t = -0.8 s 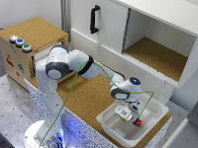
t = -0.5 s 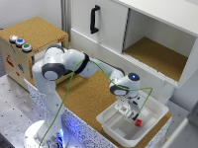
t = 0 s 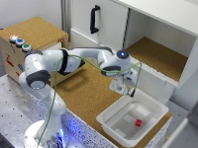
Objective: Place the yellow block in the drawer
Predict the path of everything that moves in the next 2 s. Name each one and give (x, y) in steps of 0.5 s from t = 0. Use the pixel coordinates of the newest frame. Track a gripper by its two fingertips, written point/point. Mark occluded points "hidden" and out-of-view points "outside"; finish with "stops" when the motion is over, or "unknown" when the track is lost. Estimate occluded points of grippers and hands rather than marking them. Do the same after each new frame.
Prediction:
yellow block: hidden hidden (81, 55) (74, 54) (67, 53)
gripper: (125, 84)/(121, 82) (108, 64)/(103, 64) (90, 54)/(86, 54) (77, 50)/(73, 51) (67, 50)/(64, 51)

